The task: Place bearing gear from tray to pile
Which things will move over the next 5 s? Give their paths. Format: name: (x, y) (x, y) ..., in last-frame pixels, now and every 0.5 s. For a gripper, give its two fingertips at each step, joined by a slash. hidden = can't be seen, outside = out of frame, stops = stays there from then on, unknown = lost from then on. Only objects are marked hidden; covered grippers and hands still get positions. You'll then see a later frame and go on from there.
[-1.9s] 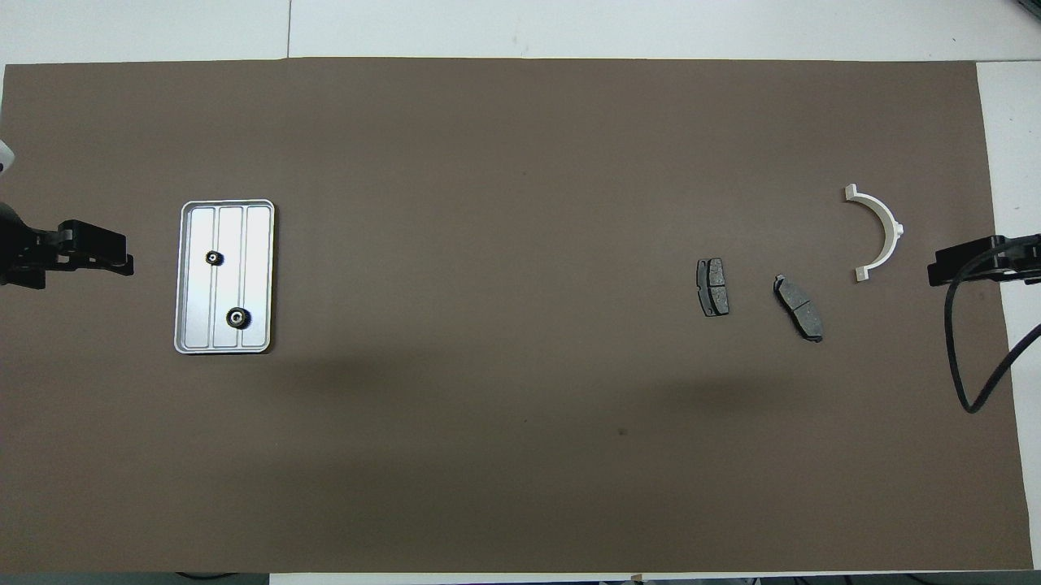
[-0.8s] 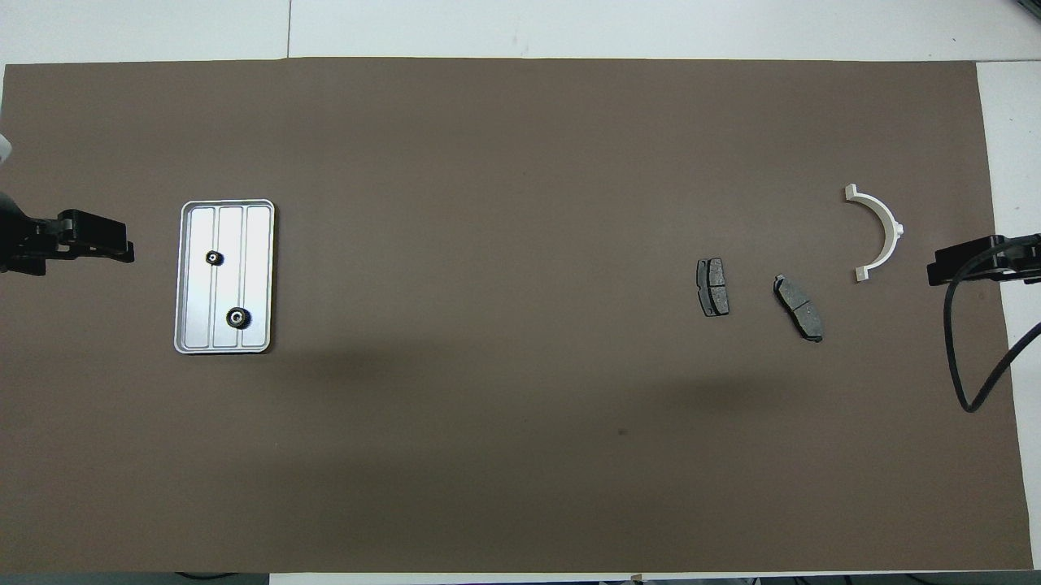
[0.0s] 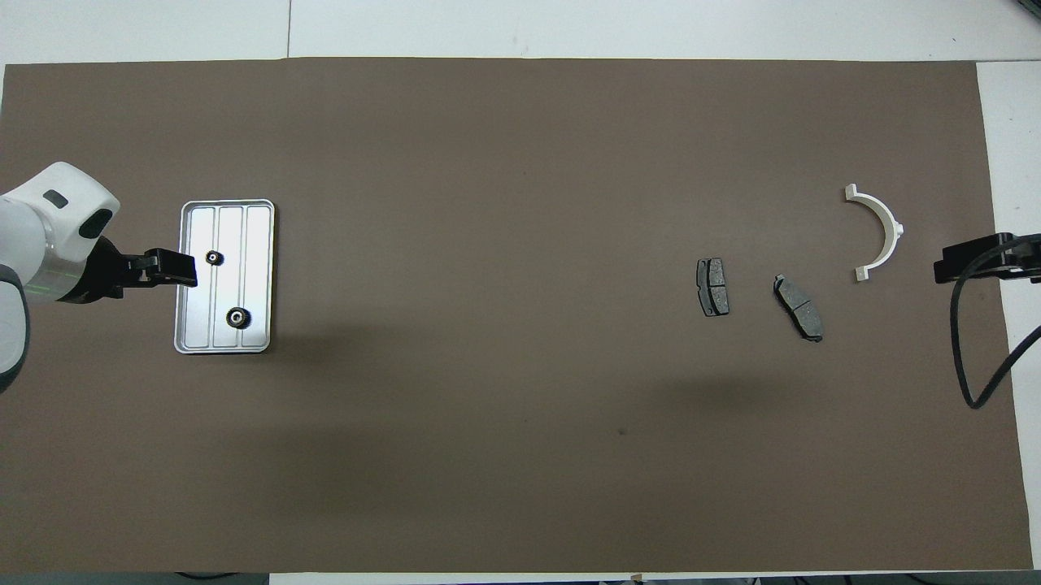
larger black bearing gear: (237, 318) (237, 318) (237, 318) (237, 318) (237, 318) (237, 318) (237, 318) (241, 307) (260, 269) (324, 263) hidden
robot's left gripper: (190, 278)/(121, 290) (213, 291)/(166, 301) (239, 294)/(194, 302) (247, 301)/(206, 308) (251, 307)/(216, 313) (252, 310)/(216, 316) (250, 312)/(224, 316) (244, 305)/(222, 308) (271, 264)/(248, 270) (382, 267)/(360, 276) (518, 278)/(497, 288)

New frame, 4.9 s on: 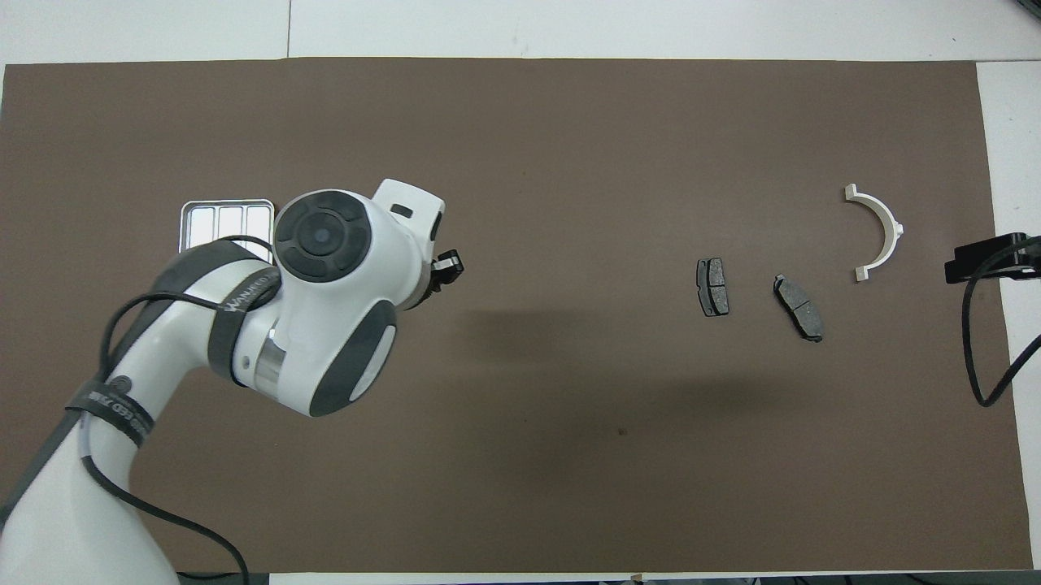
robot's left gripper: (495, 283)/(474, 293) (535, 270)/(515, 280) (534, 283)/(515, 293) (534, 290)/(516, 301) (540, 281)/(503, 303) (502, 235)/(454, 271) (404, 217)/(351, 249) (296, 231)/(234, 244) (235, 248)/(174, 253) (233, 256)/(184, 262) (217, 254)/(170, 260)
robot's right gripper: outside/(955, 265) (1039, 264)/(950, 263) (1034, 267)/(946, 267) (1033, 264)/(945, 265) (1020, 254)/(934, 256) (965, 207)/(884, 212) (736, 215)/(665, 208) (615, 250)/(550, 236) (560, 294)/(499, 284) stops

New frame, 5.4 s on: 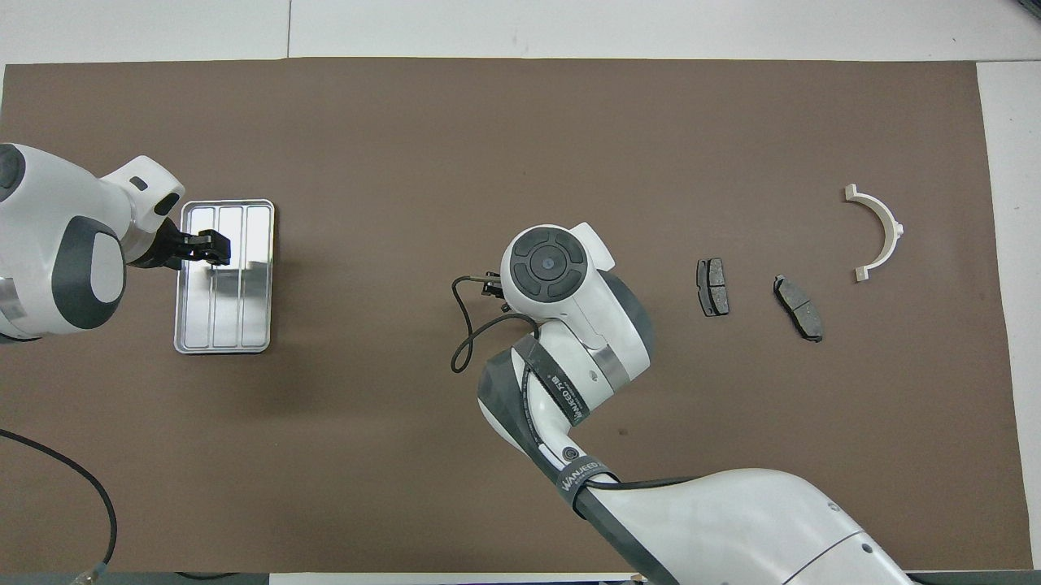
smaller black bearing gear: (215, 257) (215, 257) (215, 257) (215, 257) (215, 257) (217, 258) (241, 241) (338, 234) (410, 236) hidden hidden
robot's left gripper: (219, 254)/(175, 260) (224, 258)/(183, 263) (227, 256)/(186, 261) (226, 257)/(190, 261) (222, 257)/(198, 260) (219, 257)/(205, 258) (247, 242)/(232, 245) (386, 244)/(371, 250) (503, 262)/(490, 269) (516, 275)/(503, 282) (527, 286)/(515, 293)
robot's right gripper: (563, 303)/(507, 292) (558, 309)/(503, 298) (556, 308)/(502, 297) (554, 307)/(504, 297) (540, 304)/(520, 300) (550, 299)/(529, 295) (614, 234)/(591, 232) (742, 180)/(718, 183) (840, 174)/(818, 179) (820, 199)/(800, 204) (814, 212)/(794, 217)

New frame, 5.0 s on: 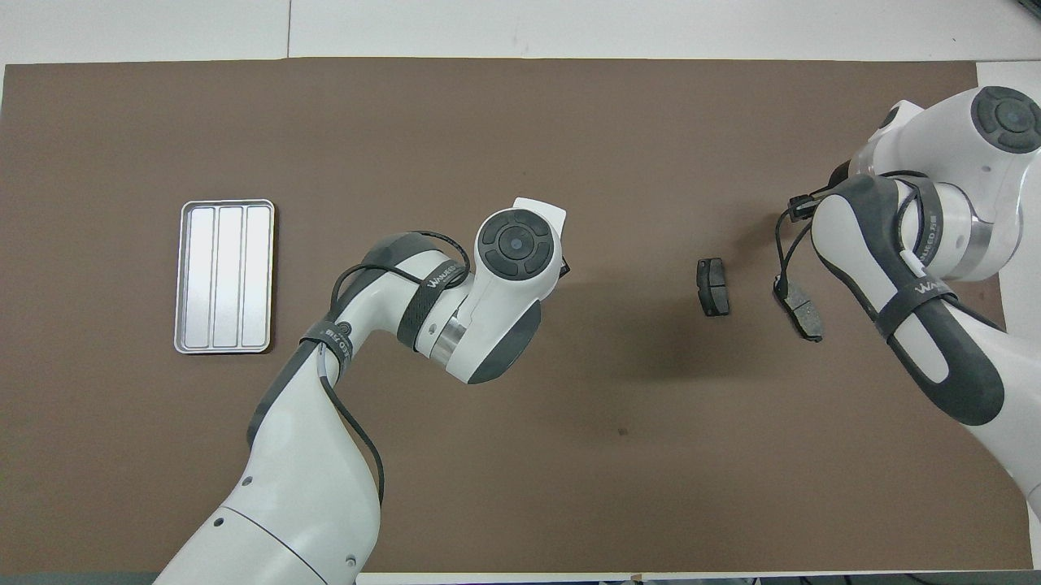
robot's left gripper: (528, 286)/(515, 292) (534, 281)/(509, 295) (529, 254)/(481, 285) (387, 196)/(332, 234) (252, 212)/(182, 245) (171, 248)/(90, 278) (168, 256)/(85, 282) stops
robot's right gripper: (814, 211)/(794, 216) (810, 219)/(790, 224) (811, 220)/(787, 226) (813, 207)/(766, 215) (723, 198)/(666, 204) (593, 248)/(536, 252) (546, 253)/(494, 258) (547, 268)/(499, 270) (547, 279)/(500, 280) (546, 284)/(500, 285) (546, 288)/(500, 289)

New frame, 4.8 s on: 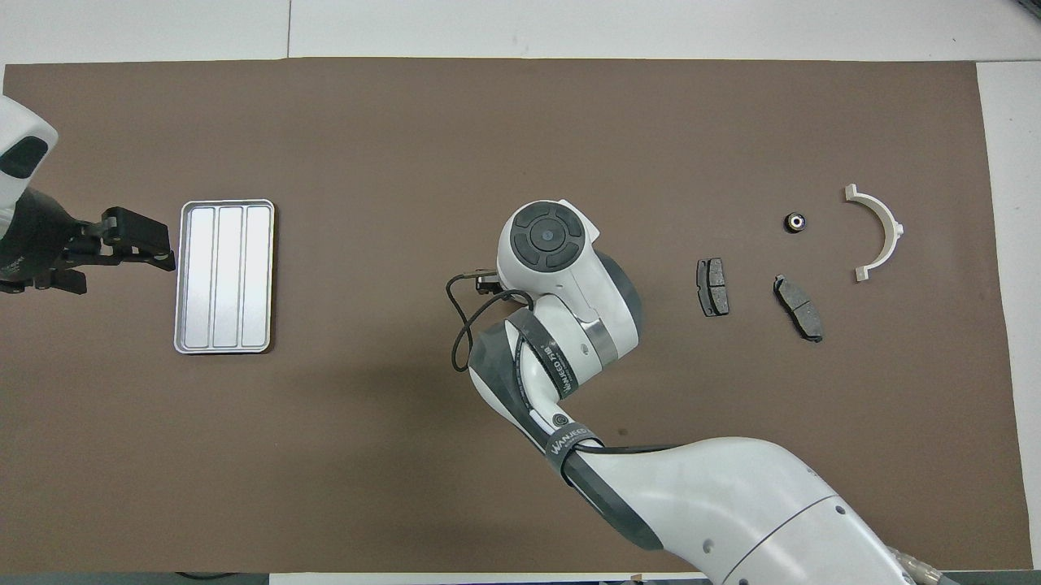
robot's right gripper: (547, 287)/(501, 288) (546, 289)/(502, 291) (531, 289)/(517, 290) (567, 252)/(552, 253) (744, 187)/(729, 190) (748, 202)/(734, 206) (770, 207)/(757, 212) (767, 216)/(754, 220) (769, 218)/(749, 226) (797, 200)/(742, 215) (869, 197)/(800, 214)

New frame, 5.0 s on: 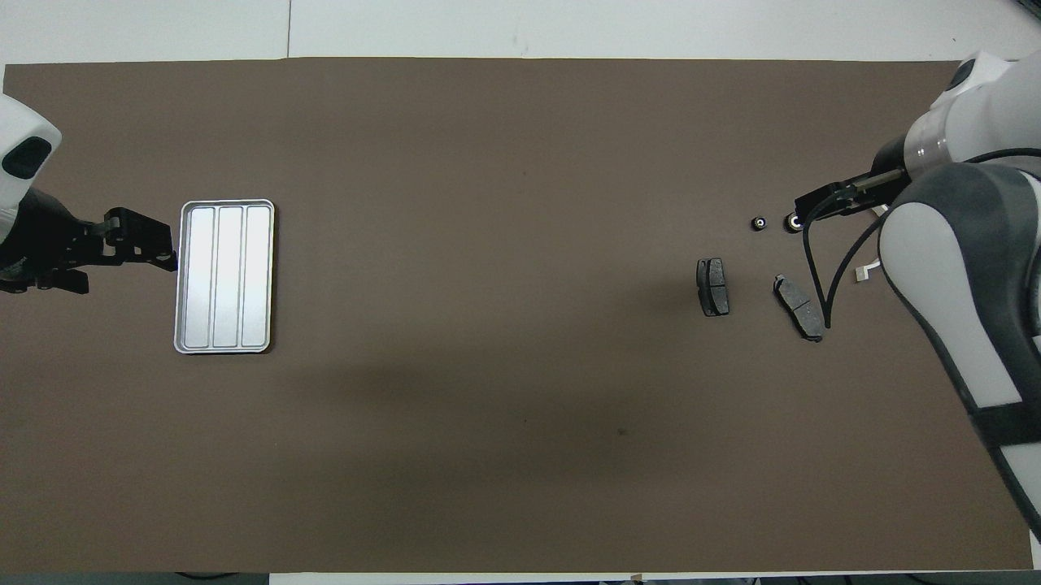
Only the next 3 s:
robot's right gripper: (876, 198)/(805, 215) (976, 235)/(890, 249) (1012, 252)/(923, 261) (1023, 253)/(932, 262) (1031, 260)/(938, 265) stops

